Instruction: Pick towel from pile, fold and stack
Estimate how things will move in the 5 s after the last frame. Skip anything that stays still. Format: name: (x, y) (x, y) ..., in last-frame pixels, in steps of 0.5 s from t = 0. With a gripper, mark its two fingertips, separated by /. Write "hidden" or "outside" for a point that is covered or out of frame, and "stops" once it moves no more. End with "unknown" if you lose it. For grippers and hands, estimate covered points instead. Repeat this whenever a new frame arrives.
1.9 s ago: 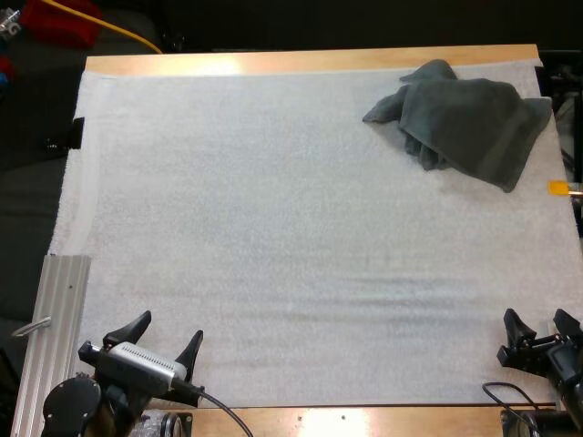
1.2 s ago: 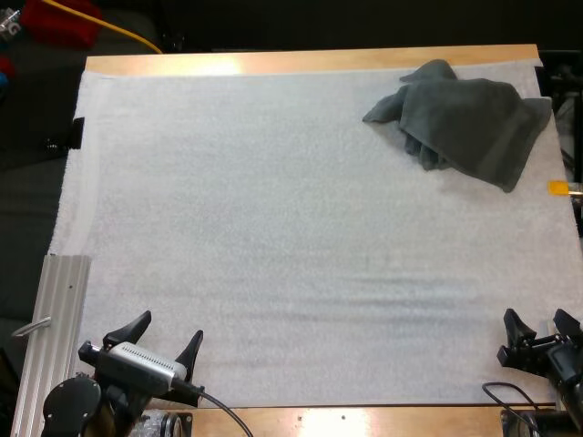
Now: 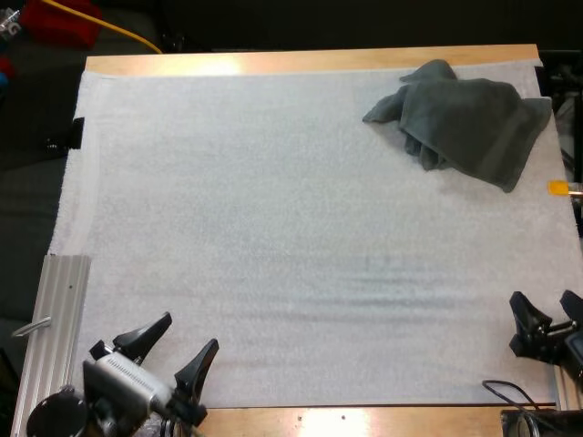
robot's left gripper: (174, 325)/(213, 346) (162, 309)/(205, 337) (168, 303)/(209, 332) (168, 303)/(209, 332) (168, 303)/(209, 332) (168, 303)/(209, 332) (171, 305)/(211, 335) (174, 307)/(212, 337) (175, 311)/(214, 341) stops
robot's right gripper: (517, 302)/(572, 291) (518, 262)/(573, 250) (512, 199)/(565, 193) (499, 172)/(548, 170) (458, 151)/(499, 154) (447, 140)/(484, 149) (438, 121)/(474, 131) (436, 134)/(465, 143) (445, 137)/(455, 139) stops

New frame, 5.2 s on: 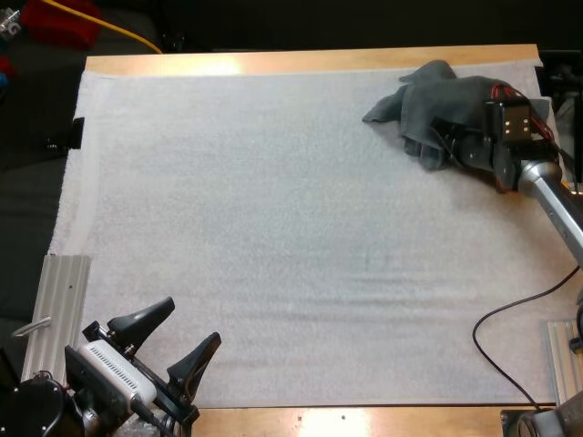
dark gray towel: (473, 126) (466, 132) (456, 137) (445, 133) (449, 162) (385, 183) (312, 234) (313, 262) (346, 260) (358, 261) (358, 261)
robot's right gripper: (448, 134)/(459, 137) (433, 140)/(444, 143) (423, 131)/(428, 132) (444, 108)/(445, 108) (470, 91)/(472, 90) (388, 131)/(389, 130) (294, 201)/(296, 200) (303, 225)/(304, 223) (373, 230)/(374, 229) (412, 244)/(442, 210) (425, 257)/(465, 225)

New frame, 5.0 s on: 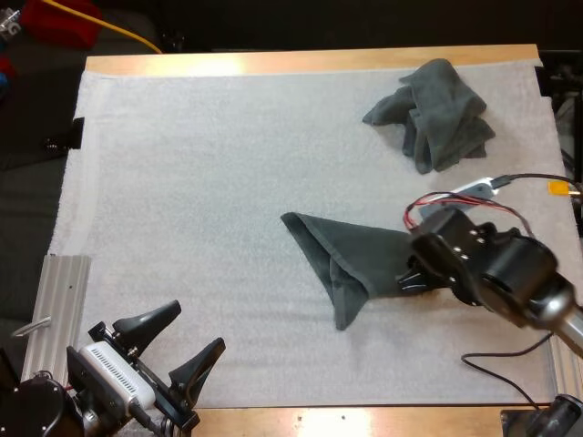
dark gray towel: (358, 261) (358, 261) (358, 261) (358, 261) (358, 261) (358, 261) (358, 261) (358, 262) (358, 264) (360, 267) (363, 272)
robot's left gripper: (182, 315)/(218, 346) (182, 315)/(218, 346) (184, 322)/(220, 351) (187, 334)/(220, 353) (193, 327)/(224, 335) (203, 337)/(230, 346) (205, 343)/(232, 350) (209, 345)/(234, 354) (209, 345)/(234, 354) (209, 345)/(234, 354) (216, 350)/(240, 366)
robot's right gripper: (425, 257)/(465, 225) (416, 275)/(461, 248) (398, 284)/(440, 258) (388, 297)/(428, 272) (367, 295)/(405, 272) (352, 292)/(390, 273) (359, 290)/(397, 272) (372, 280)/(398, 269) (389, 279)/(405, 271) (397, 285)/(399, 285) (403, 275)/(404, 274)

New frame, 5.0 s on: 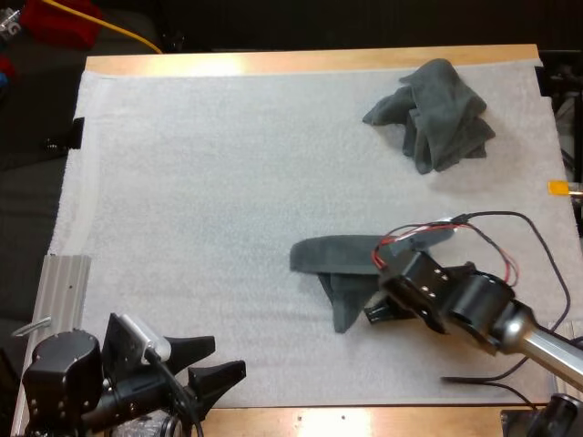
dark gray towel: (363, 272) (370, 278) stops
robot's left gripper: (216, 350)/(240, 366) (221, 342)/(249, 365) (228, 326)/(259, 358) (258, 300)/(285, 339) (292, 271)/(315, 312) (309, 269)/(330, 307) (315, 256)/(336, 292) (317, 259)/(336, 293) (325, 271)/(326, 273) (324, 261)/(324, 261) (325, 292)/(327, 297)
robot's right gripper: (403, 275)/(404, 274) (410, 286)/(412, 285) (405, 294)/(406, 292) (405, 294)/(406, 292) (405, 294)/(406, 292) (407, 295)/(408, 294) (412, 300)/(413, 299) stops

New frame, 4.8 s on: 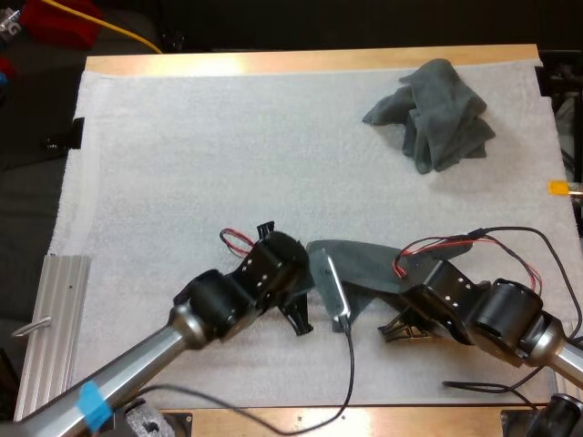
dark gray towel: (372, 280) (372, 280) (372, 280) (372, 280) (372, 279) (372, 278) (365, 274) (351, 265) (343, 250) (351, 287) (340, 305)
robot's left gripper: (318, 265)/(321, 270) (318, 311)/(326, 333) (327, 280)/(344, 317) (326, 265)/(344, 296) (308, 233)/(331, 259) (326, 247)/(333, 256) (327, 252)/(327, 252) (309, 232)/(309, 232) (276, 212)/(276, 212) (282, 261)/(282, 261) (278, 298)/(278, 298)
robot's right gripper: (412, 299)/(414, 298) (412, 299)/(414, 298) (412, 299)/(414, 298) (412, 299)/(414, 298) (412, 299)/(414, 298) (412, 299)/(414, 298) (411, 297)/(412, 296) (414, 265)/(415, 264) (415, 221)/(417, 219) (424, 249)/(425, 247) (411, 300)/(412, 299)

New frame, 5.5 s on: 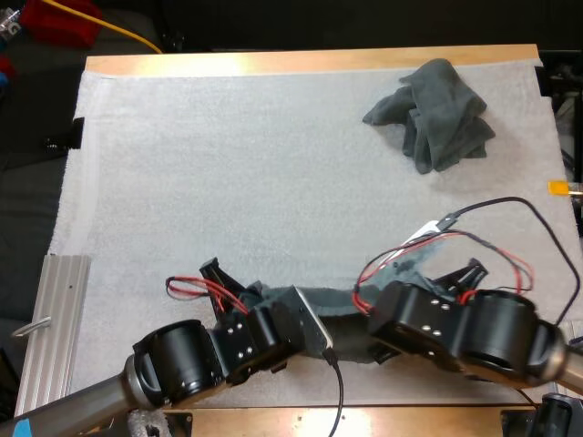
dark gray towel: (330, 323) (335, 303) (341, 289) (341, 278) (340, 274) stops
robot's left gripper: (267, 291)/(267, 291) (267, 256)/(267, 256) (272, 234)/(272, 234) (275, 224)/(276, 225) (259, 205)/(288, 224) (246, 190)/(279, 210) (230, 203)/(267, 220) (215, 249)/(254, 264) (203, 294)/(240, 309) (203, 323)/(238, 338) (202, 329)/(237, 344)
robot's right gripper: (402, 286)/(403, 285) (392, 251)/(393, 250) (393, 222)/(394, 220) (394, 207)/(395, 206) (388, 198)/(400, 186) (390, 194)/(425, 161) (399, 206)/(442, 172) (398, 245)/(445, 210) (395, 274)/(446, 242) (427, 299)/(480, 272) (421, 322)/(470, 297)

